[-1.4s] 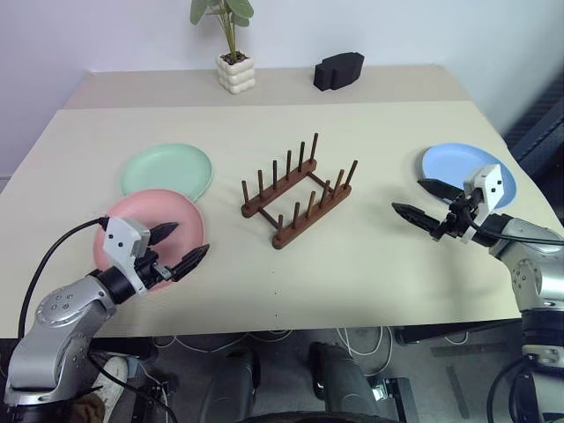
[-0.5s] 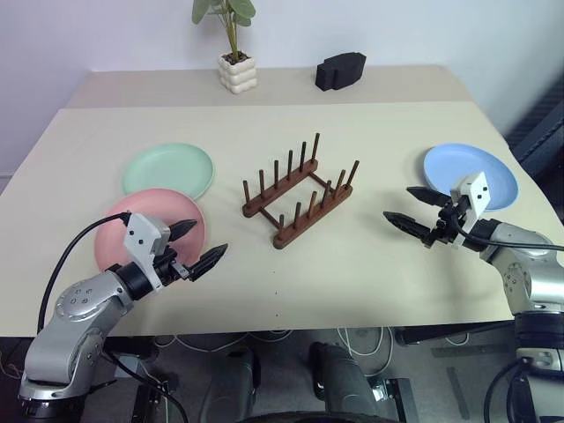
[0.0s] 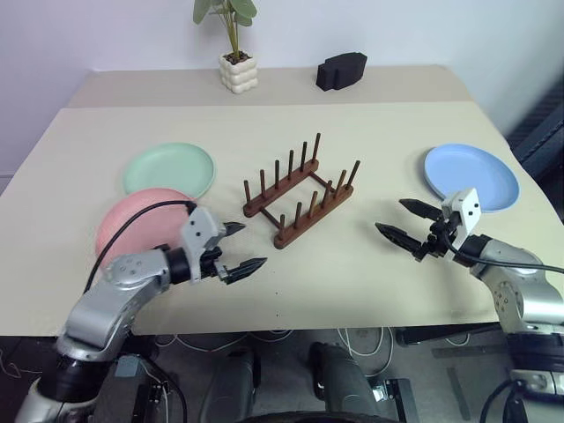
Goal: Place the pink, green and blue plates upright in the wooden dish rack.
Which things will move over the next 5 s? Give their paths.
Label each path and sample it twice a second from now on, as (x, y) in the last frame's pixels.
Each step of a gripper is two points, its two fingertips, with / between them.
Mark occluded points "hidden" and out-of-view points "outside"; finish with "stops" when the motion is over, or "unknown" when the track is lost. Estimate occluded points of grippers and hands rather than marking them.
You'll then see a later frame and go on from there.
wooden dish rack: (300, 194) (307, 196) (314, 199) (331, 205) (341, 210) (345, 212) (344, 211) (341, 202) (339, 197) stops
left gripper: (246, 226)/(267, 258) (260, 230)/(277, 255) (274, 235)/(286, 252) (287, 236)/(294, 251) (292, 233)/(296, 252) (286, 229)/(291, 258) (294, 253)/(296, 256) (302, 240)/(305, 243) (298, 232)/(300, 234) (295, 230)/(297, 234) (268, 221)/(277, 233)
right gripper: (398, 200)/(375, 224) (385, 211)/(362, 237) (372, 222)/(350, 250) (369, 243)/(347, 271) (373, 248)/(351, 276) (380, 255)/(365, 274) (384, 253)/(382, 256) (379, 234)/(377, 237) (373, 231)/(371, 233) stops

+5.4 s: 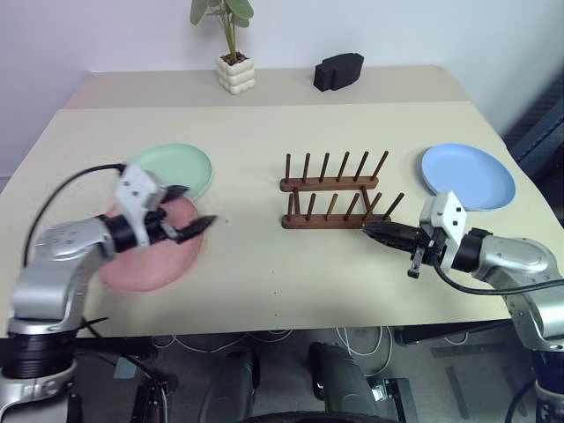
pink plate: (151, 239) (148, 238) (149, 238) (159, 203) (169, 167) (225, 105) (251, 98) (262, 93) (271, 85) (385, 49) (422, 84)
green plate: (168, 175) (168, 175) (168, 175) hidden hidden (152, 170) stops
left gripper: (189, 188)/(217, 217) (155, 219)/(162, 237) (122, 244)/(118, 250) (117, 195)/(116, 202) (113, 146)/(114, 153) (164, 71)/(169, 76) (191, 59)/(195, 64) (151, 34)/(180, 36) (97, 2)/(155, 3) (168, 128)/(206, 149) (237, 194)/(263, 224)
right gripper: (364, 226)/(362, 230) (344, 207)/(337, 234) (329, 191)/(317, 238) (326, 175)/(316, 226) (323, 159)/(314, 213) (265, 141)/(260, 194) (251, 152)/(251, 178) (257, 152)/(258, 166) (264, 148)/(267, 156) (375, 81)/(381, 81) (429, 93)/(435, 93)

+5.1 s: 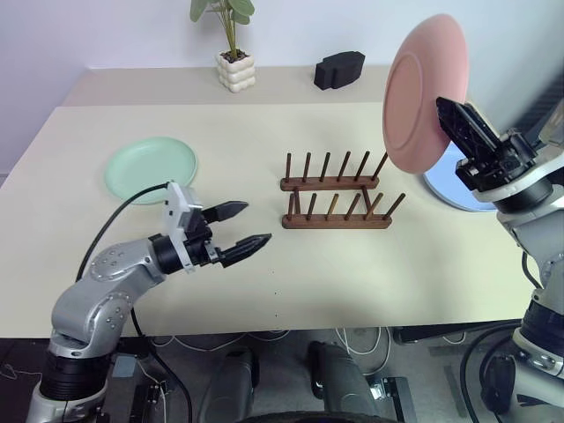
pink plate: (426, 93) (422, 104) (419, 114) (416, 124) (409, 143) (402, 161) stops
green plate: (152, 170) (152, 170) (152, 170) (152, 170) (152, 170) (152, 170) (152, 170) (152, 170) (155, 168) (167, 153) (179, 137)
left gripper: (248, 204)/(272, 234) (252, 206)/(276, 237) (256, 208)/(280, 239) (258, 210)/(282, 240) (258, 209)/(282, 240) (257, 209)/(281, 240) (224, 196)/(241, 223) (170, 175)/(174, 195) (115, 167)/(116, 175) (124, 154)/(127, 162) (134, 142)/(138, 148)
right gripper: (437, 99)/(442, 99) (434, 108)/(439, 108) (430, 118)/(436, 118) (429, 125)/(434, 125) (426, 134)/(430, 134) (423, 144)/(427, 144) (399, 138)/(398, 153) (362, 126)/(351, 165) (320, 129)/(300, 185) (312, 137)/(295, 192) (305, 145)/(289, 198)

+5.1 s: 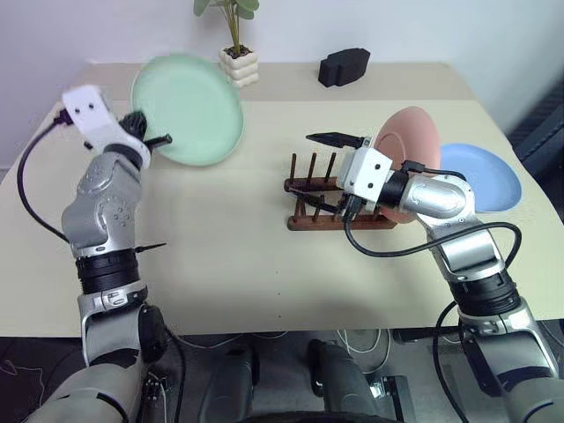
green plate: (188, 110) (259, 82) (294, 71) (292, 68) (311, 59) (357, 37) (370, 93) (368, 121) (365, 139) (360, 160) (358, 165)
left gripper: (139, 111)/(144, 117) (203, 67)/(207, 72) (234, 51)/(238, 56) (201, 34)/(224, 31) (172, 58)/(217, 56) (207, 169)/(239, 195) (252, 198)/(277, 229) (260, 203)/(283, 235) stops
right gripper: (306, 137)/(287, 188) (294, 112)/(282, 163) (282, 125)/(282, 147) (279, 132)/(281, 142) (298, 111)/(303, 118) (346, 63)/(355, 61) (374, 104)/(380, 104) (373, 121)/(379, 121) (371, 129)/(376, 129) (366, 136)/(372, 137) (362, 136)/(381, 138)

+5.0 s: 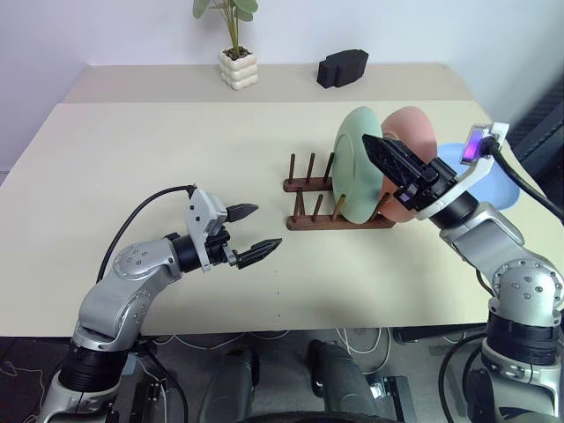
blue plate: (471, 177) (471, 177) (471, 177) (471, 177) (481, 177) (449, 137) (371, 72) (311, 65) (316, 106) (317, 130) (313, 152)
left gripper: (259, 206)/(283, 239) (260, 207)/(284, 240) (262, 209)/(285, 242) (266, 210)/(288, 242) (266, 211)/(288, 243) (255, 207)/(279, 237) (238, 199)/(263, 227) (227, 195)/(253, 222) stops
right gripper: (362, 136)/(381, 138) (379, 123)/(400, 117) (457, 176)/(495, 157) (442, 208)/(476, 187) (447, 204)/(460, 194) (419, 161)/(427, 155) (359, 95)/(368, 91) (315, 71)/(322, 71) (321, 99)/(326, 100) (321, 118)/(326, 119) (319, 131)/(324, 131)

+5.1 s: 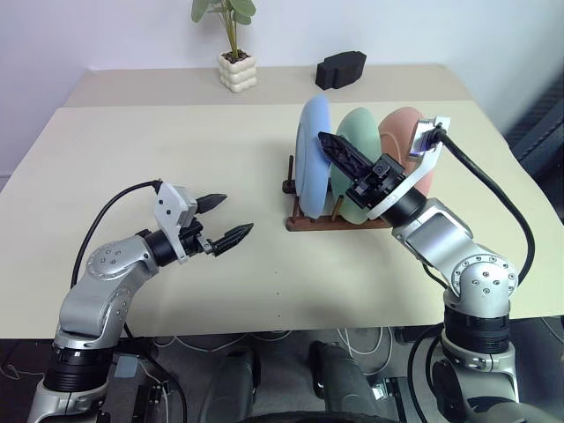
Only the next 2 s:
right gripper: (318, 133)/(323, 134) (312, 130)/(327, 132) (369, 114)/(388, 108) (454, 123)/(477, 112) (464, 174)/(497, 172)

